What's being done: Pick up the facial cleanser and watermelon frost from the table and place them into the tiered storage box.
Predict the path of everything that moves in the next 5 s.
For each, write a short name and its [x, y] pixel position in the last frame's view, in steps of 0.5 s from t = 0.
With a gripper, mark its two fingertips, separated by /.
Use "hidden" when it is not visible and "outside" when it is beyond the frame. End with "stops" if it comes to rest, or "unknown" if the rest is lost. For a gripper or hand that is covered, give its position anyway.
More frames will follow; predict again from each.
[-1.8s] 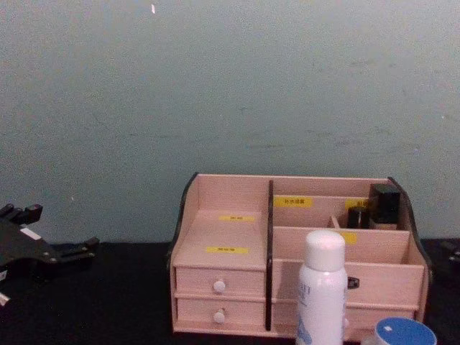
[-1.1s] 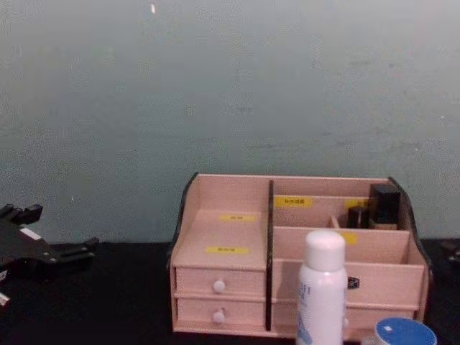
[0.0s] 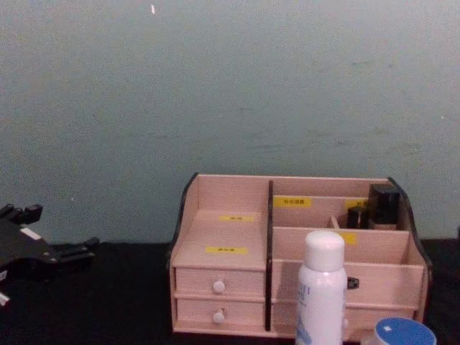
white spray bottle: [321, 299] [321, 299] [321, 299] [321, 299] [321, 299] [321, 299] [322, 299] [324, 296] [323, 281] [322, 235] [321, 189]
robot's right gripper: outside [393, 294]/[429, 246] [341, 304]/[378, 266] [311, 311]/[349, 274] [295, 313]/[334, 278] [292, 311]/[332, 277] [296, 307]/[327, 280] [300, 303]/[323, 283] [298, 285]/[321, 264] [298, 186]/[323, 172] [299, 151]/[325, 140]

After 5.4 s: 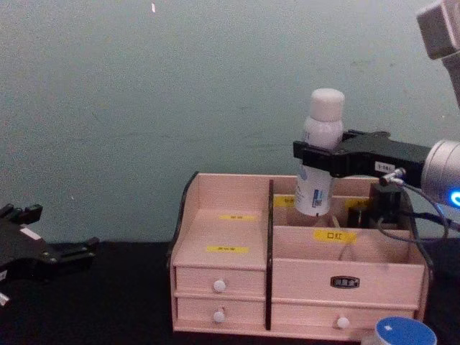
white spray bottle: [320, 152] [314, 161] [308, 169] [309, 183] [310, 190] [310, 193] [311, 199] [311, 205] stops
robot's right gripper: [300, 148]/[325, 138] [293, 157]/[318, 146] [288, 166]/[313, 155] [289, 182]/[313, 170] [291, 189]/[315, 176] [290, 189]/[316, 176] [283, 193]/[323, 172] [300, 173]/[342, 150] [354, 179]/[395, 150] [399, 254]/[434, 214] [402, 333]/[432, 287]

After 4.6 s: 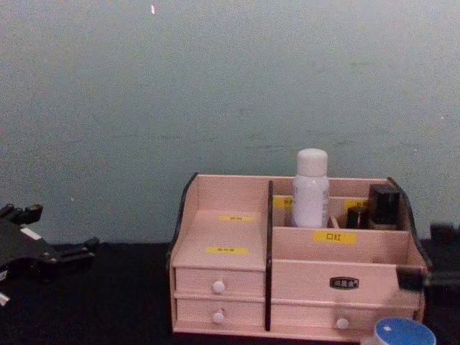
robot's right gripper: [402, 275]/[435, 232] [403, 340]/[432, 294] outside/[432, 311] outside/[431, 318] outside/[427, 316] outside/[424, 317] outside/[419, 320] outside/[417, 322] outside/[417, 321] outside/[418, 321] outside/[412, 326]

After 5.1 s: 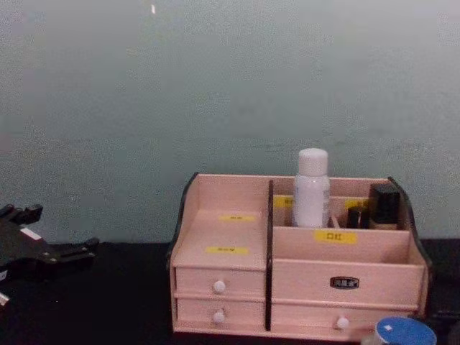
clear jar with blue lid: [399, 344] [399, 344] [391, 341] [354, 303] [304, 242] [257, 211] [232, 200] [221, 204] [226, 209] [229, 211] [226, 217]
robot's right gripper: outside/[412, 326] outside/[412, 326] [384, 344]/[402, 314] [346, 296]/[364, 267] [294, 236]/[315, 210] [245, 205]/[269, 183] [217, 192]/[242, 174] [203, 198]/[230, 182] [210, 201]/[237, 188] [213, 201]/[240, 188] [208, 203]/[244, 186]

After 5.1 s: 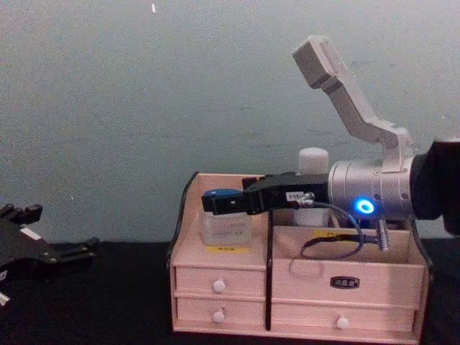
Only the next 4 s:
robot's right gripper: [207, 204]/[245, 186] [211, 186]/[250, 166] [256, 199]/[289, 172] [396, 212]/[435, 181] outside outside stops

